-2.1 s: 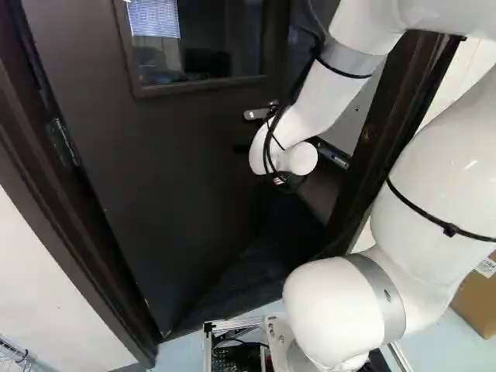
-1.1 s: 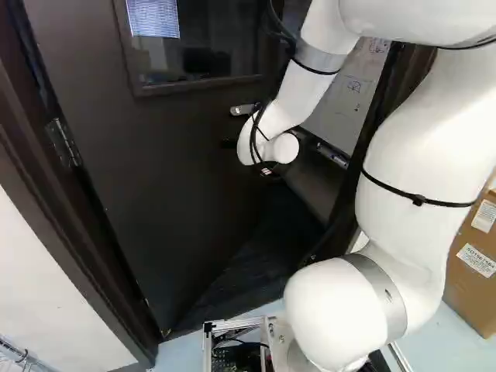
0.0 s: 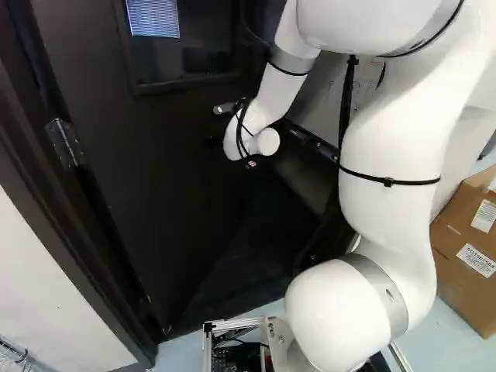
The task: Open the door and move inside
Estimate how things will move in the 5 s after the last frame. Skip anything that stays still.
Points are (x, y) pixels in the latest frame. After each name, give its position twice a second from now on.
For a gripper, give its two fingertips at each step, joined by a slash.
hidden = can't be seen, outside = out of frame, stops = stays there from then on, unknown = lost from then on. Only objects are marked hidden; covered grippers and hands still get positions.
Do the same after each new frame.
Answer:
dark brown door with window: (151, 136) (146, 136) (140, 135) (135, 134) (129, 134) (124, 134) (119, 134) (112, 135) (105, 135) (98, 136) (94, 137)
robot's right gripper: (208, 137)/(234, 130) (199, 137)/(224, 128) (190, 137)/(214, 126) (181, 136)/(205, 125) (174, 134)/(198, 123) (168, 131)/(192, 121) (160, 131)/(184, 121) (151, 132)/(175, 121) (140, 134)/(165, 123) (128, 137)/(155, 125) (131, 137)/(157, 125)

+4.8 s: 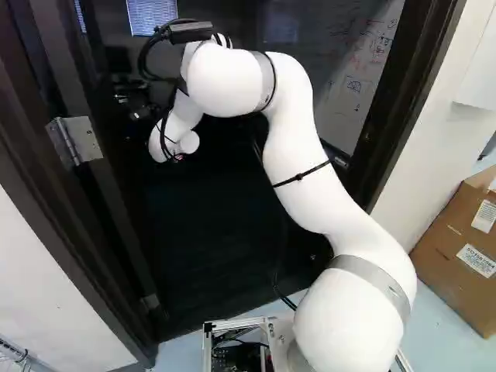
robot's right gripper: (128, 137)/(155, 125) (137, 137)/(163, 125) (146, 137)/(172, 125) (155, 136)/(181, 125) (165, 137)/(191, 126) (177, 137)/(203, 127) (189, 138)/(216, 129) (202, 139)/(230, 132) (216, 140)/(245, 135) (224, 141)/(254, 137) (229, 143)/(259, 140)

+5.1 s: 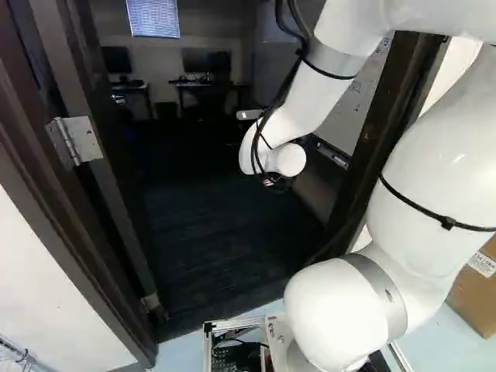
dark brown door with window: (93, 137) (93, 137) (93, 137) (93, 137) (93, 137) (90, 140) (80, 146) (68, 154) (81, 160) (110, 161) (102, 169)
robot's right gripper: (230, 144)/(260, 141) (241, 152)/(272, 149) (251, 162)/(284, 160) (256, 168)/(289, 166) stops

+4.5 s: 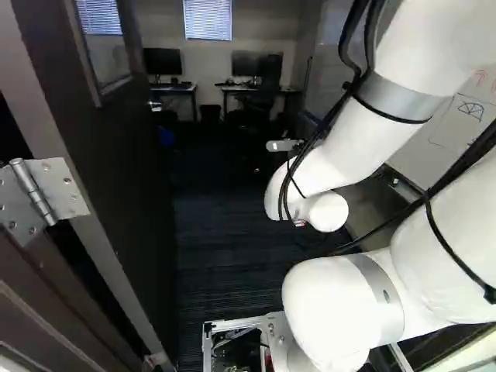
dark brown door with window: (110, 161) (102, 169) (95, 177) (82, 189) (73, 203) (65, 218) (57, 233) (48, 253) (42, 275) (35, 306) (31, 341)

